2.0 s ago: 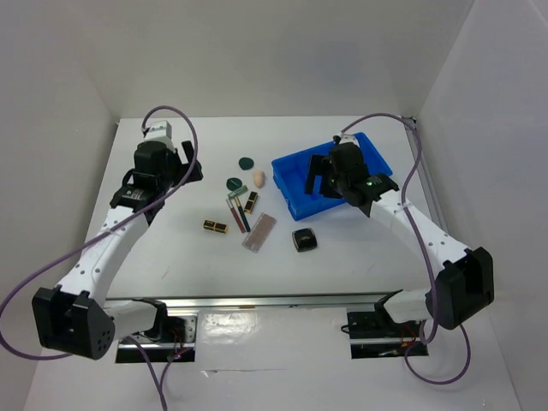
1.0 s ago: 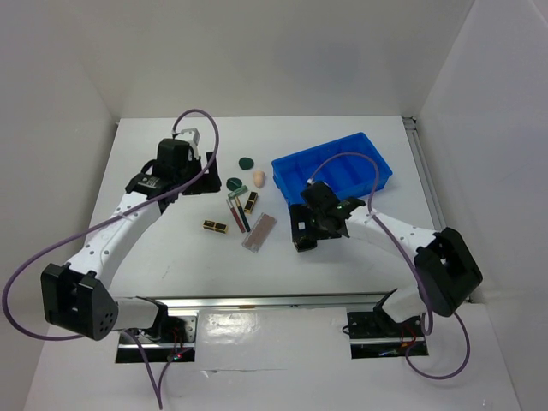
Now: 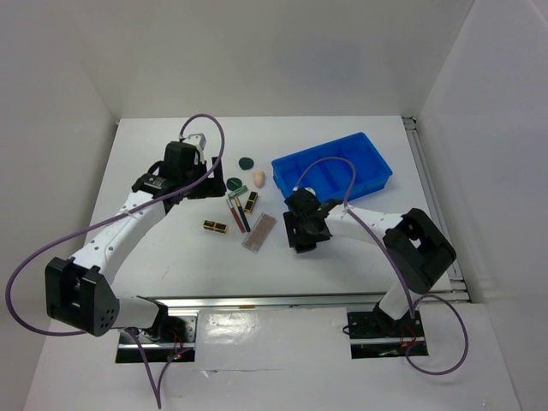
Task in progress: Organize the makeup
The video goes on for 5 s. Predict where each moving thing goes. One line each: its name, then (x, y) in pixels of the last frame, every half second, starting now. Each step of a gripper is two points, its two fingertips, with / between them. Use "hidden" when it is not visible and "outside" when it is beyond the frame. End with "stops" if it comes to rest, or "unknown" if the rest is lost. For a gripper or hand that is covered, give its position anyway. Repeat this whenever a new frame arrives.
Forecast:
black square compact: (304, 241) hidden (363, 160) (361, 157) hidden hidden (357, 156) stops
eyeshadow palette: (259, 232) (259, 232) (259, 232) (259, 232) (259, 232) (259, 232) (259, 232) (258, 232) (258, 231) (259, 223) (261, 193)
robot's left gripper: (198, 190)/(225, 188) (196, 180)/(223, 179) (192, 182)/(219, 180) (192, 184)/(220, 183) (192, 182)/(219, 181) (183, 178)/(211, 175) (167, 178)/(197, 170) (172, 185)/(201, 178) (174, 185)/(203, 179) (175, 187)/(204, 181) (183, 199)/(210, 193)
robot's right gripper: (294, 244)/(314, 240) (310, 175)/(332, 176) (354, 157)/(372, 164) (356, 149)/(373, 158) (353, 151)/(372, 163) (274, 166)/(296, 166) (251, 231)/(273, 234) (251, 234)/(272, 239) (250, 223)/(271, 227) (255, 222)/(270, 225) (255, 180)/(272, 180)

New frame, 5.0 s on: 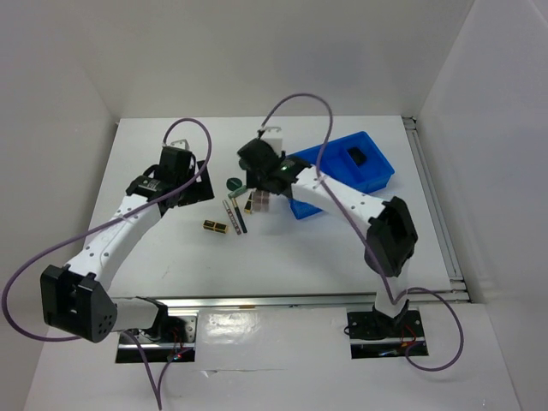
eyeshadow palette: (261, 193) (330, 146) hidden hidden hidden (364, 165) (364, 165) (364, 165) (364, 165) hidden hidden
black and gold lipstick: (215, 227) (215, 227) (215, 227) (215, 227) (215, 227) (215, 227) (215, 227) (215, 227) (215, 227) (216, 229) (259, 198)
robot's left gripper: (183, 199)/(210, 193) (182, 199)/(209, 192) (187, 199)/(213, 193) (187, 197)/(213, 191) (185, 195)/(212, 190) (186, 195)/(212, 190) (199, 200)/(221, 195) (206, 228)/(222, 214) (209, 235)/(220, 222) (212, 232)/(217, 227) (237, 175)/(243, 171)
robot's right gripper: (255, 180)/(272, 180) (345, 119)/(362, 122) (365, 125)/(381, 126) (367, 139)/(381, 139) (358, 148)/(380, 147) (360, 136)/(372, 138) (342, 138)/(362, 144) (334, 160)/(357, 167) (336, 160)/(358, 167) (336, 166)/(359, 173) (340, 165)/(363, 172)

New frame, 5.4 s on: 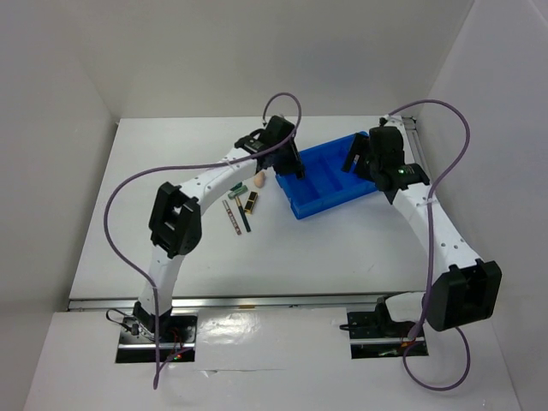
black and gold lipstick: (299, 170) (301, 179) (300, 183) stops
black and gold lipstick: (251, 202) (251, 202) (251, 202) (251, 202) (251, 202) (251, 202) (256, 198) (277, 164) (292, 174) (298, 185) (293, 195)
robot's left gripper: (296, 170)/(302, 167) (294, 179)/(301, 177) (296, 181)/(311, 176) (281, 173)/(294, 174) (247, 192)/(267, 195) (248, 199)/(264, 201) (249, 199)/(255, 199) (278, 160)/(285, 158) (297, 175)/(304, 172) (295, 179)/(304, 176) (296, 174)/(301, 173)
robot's right gripper: (346, 163)/(370, 171) (349, 167)/(373, 175) (351, 169)/(375, 177) (349, 171)/(373, 179) (350, 183)/(375, 190) (353, 188)/(377, 196) (353, 189)/(377, 197) (354, 190)/(378, 198) (360, 188)/(386, 196) stops

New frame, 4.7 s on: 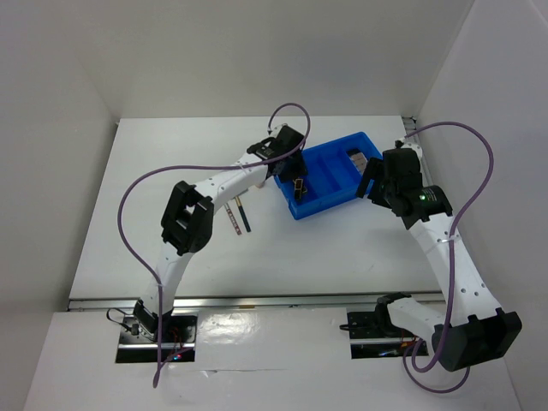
beige makeup sponge: (259, 178) (259, 178) (259, 178) (258, 178) (258, 175) (285, 137) (317, 182) (319, 181) (315, 179) stops
robot's left gripper: (295, 178)/(306, 174) (286, 168)/(290, 168) (244, 163)/(262, 160) (250, 175)/(266, 172) (254, 176)/(254, 176) (291, 131)/(291, 131) (317, 179)/(320, 179) (315, 178)/(331, 177) (287, 149)/(292, 148) (232, 159)/(250, 155) (233, 162)/(248, 157)

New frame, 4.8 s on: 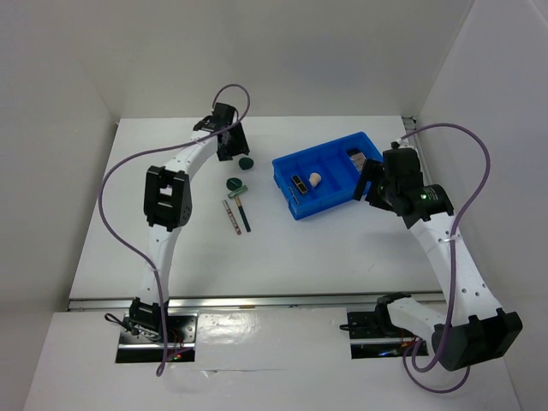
dark green round puff: (246, 163) (250, 163) (251, 163) (251, 163) (251, 163) (259, 154) (273, 136) (302, 161) (314, 166) stops
robot's left gripper: (233, 159)/(248, 154) (243, 162)/(243, 162) (241, 136)/(241, 136) (245, 160)/(255, 157) (241, 163)/(253, 160) (248, 163)/(248, 163) (256, 133)/(256, 133) (309, 169)/(309, 169) (314, 159)/(314, 159) (299, 161)/(317, 161) (242, 142)/(257, 138)

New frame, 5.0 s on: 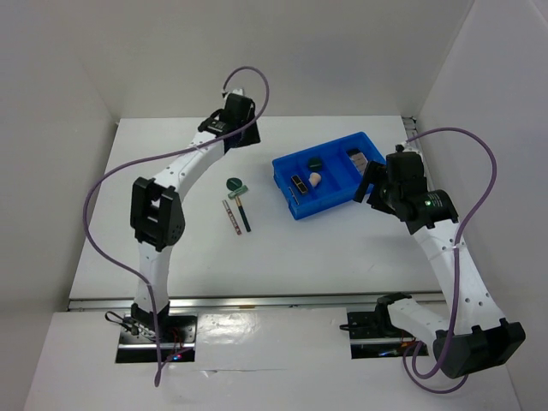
dark green round puff: (234, 183) (234, 183) (233, 183) (237, 157) (275, 154) (320, 172) (318, 168) (316, 165) stops
robot's left gripper: (242, 142)/(257, 139) (223, 178)/(237, 173) (227, 182)/(229, 181) (224, 170)/(224, 170) (286, 136)/(286, 136) (322, 172)/(322, 172) (318, 173)/(330, 174) (232, 132)/(245, 129) (157, 174)/(171, 167) stops
robot's right gripper: (357, 194)/(383, 203) (356, 195)/(381, 204) (355, 195)/(381, 205) (355, 196)/(381, 205) (356, 196)/(381, 205) (360, 195)/(386, 205) (361, 195)/(387, 205) (317, 192)/(338, 194) (236, 215)/(253, 210) (232, 206)/(247, 202) (238, 211)/(250, 208)

